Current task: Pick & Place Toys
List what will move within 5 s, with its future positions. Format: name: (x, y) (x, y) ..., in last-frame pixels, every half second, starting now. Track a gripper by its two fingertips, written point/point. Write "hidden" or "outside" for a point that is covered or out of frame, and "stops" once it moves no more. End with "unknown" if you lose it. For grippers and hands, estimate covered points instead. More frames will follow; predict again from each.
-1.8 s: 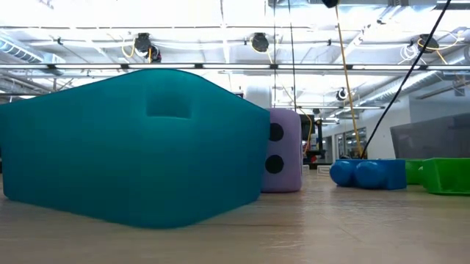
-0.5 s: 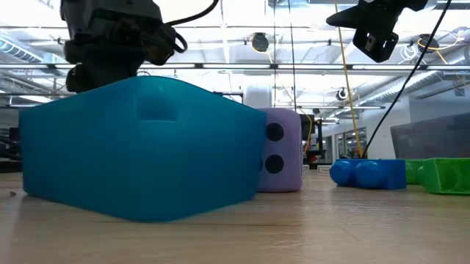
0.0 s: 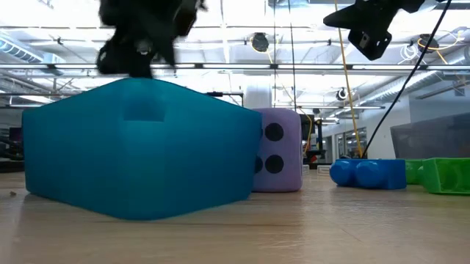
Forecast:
robot's left gripper: (173, 77)/(189, 47) (180, 12)/outside (127, 64)/(144, 55) (121, 95)/(138, 93) (139, 117)/(153, 114) (143, 137)/(161, 133) (141, 157)/(163, 156) (141, 164)/(160, 164) (146, 165)/(157, 163) (142, 165)/(151, 164) (140, 131)/(148, 128)
robot's right gripper: outside/(322, 24) outside/(305, 18) outside/(301, 20) (288, 18)/(288, 36) (286, 20)/(287, 38) (277, 40)/(282, 54) (277, 44)/(281, 58) stops

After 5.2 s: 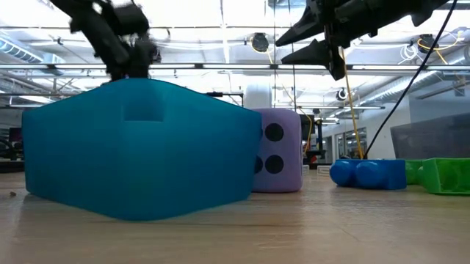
teal plastic bin: (142, 149) (142, 149) (142, 149) (142, 149) (142, 149) (142, 149) (142, 149) (142, 149) (142, 149) (144, 149) (159, 149)
purple plush die: (264, 150) (264, 150) (264, 150) (264, 150) (264, 150) (264, 150) (264, 150) (264, 150) (267, 150) (275, 150) (294, 151)
robot's left gripper: (149, 96)/(155, 88) (158, 10)/outside outside outside outside outside outside outside outside outside outside
robot's right gripper: (277, 43)/(281, 58) (270, 3)/(272, 21) outside outside outside outside outside outside outside/(186, 9) (195, 97)/(197, 115) (256, 140)/(252, 151)

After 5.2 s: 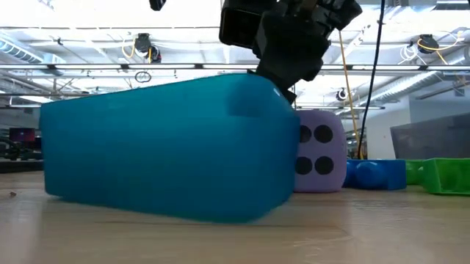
teal plastic bin: (173, 150) (221, 154) stops
purple plush die: (308, 151) (317, 153) (318, 153) (318, 153) (318, 153) (318, 153) (317, 153) (314, 155) hidden hidden hidden
blue two-stud toy block: (368, 174) (388, 175) stops
robot's right gripper: (276, 145)/(270, 154) (253, 103)/(250, 120) outside/(201, 27) outside/(230, 5) (279, 5)/(284, 23) (318, 77)/(319, 87) (316, 123)/(316, 126) (307, 133)/(309, 132) (294, 88)/(303, 93) (284, 80)/(295, 86) (286, 88)/(307, 98)

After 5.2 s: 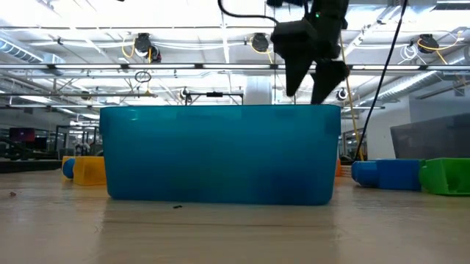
purple plush die: hidden hidden hidden hidden hidden hidden hidden hidden hidden (347, 67) (404, 81)
robot's right gripper: (292, 99)/(314, 110) (296, 117)/(317, 129) (287, 125)/(309, 140) (286, 121)/(308, 141) (291, 131)/(314, 154) (289, 140)/(312, 164) (291, 140)/(309, 159) (285, 119)/(301, 141) (292, 66)/(303, 90) (353, 51)/(363, 73) (421, 59)/(433, 76)

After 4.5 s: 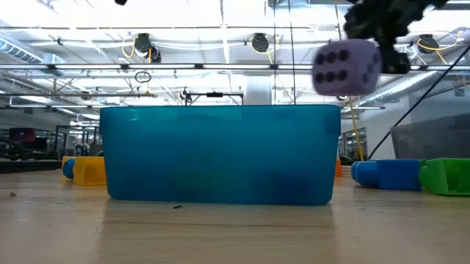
purple plush die: (347, 67) (404, 81) (436, 104) (431, 123) (426, 138) (424, 145) stops
gray translucent bin: (436, 149) (436, 149) (435, 149) (432, 149) (429, 149) (428, 149) (423, 149) stops
robot's right gripper: (353, 51)/(363, 73) (421, 59)/(433, 76) (427, 87)/(440, 100) (420, 100)/(433, 113) (423, 111)/(439, 124) (407, 100)/(425, 118) (352, 56)/(364, 82) outside/(316, 22) (320, 57)/(332, 68) (372, 102)/(373, 101) (382, 118)/(385, 117)

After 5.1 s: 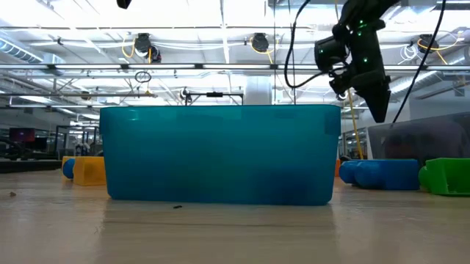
small beige block: hidden hidden hidden hidden hidden hidden hidden (352, 117) (310, 60) hidden hidden
robot's right gripper: (382, 119)/(384, 118) (378, 133)/(378, 131) (392, 148)/(390, 145) (396, 163)/(395, 158) (394, 169)/(395, 163) (394, 168)/(395, 164) (406, 161)/(405, 159) (363, 125)/(365, 125) (290, 19)/(291, 25) outside outside

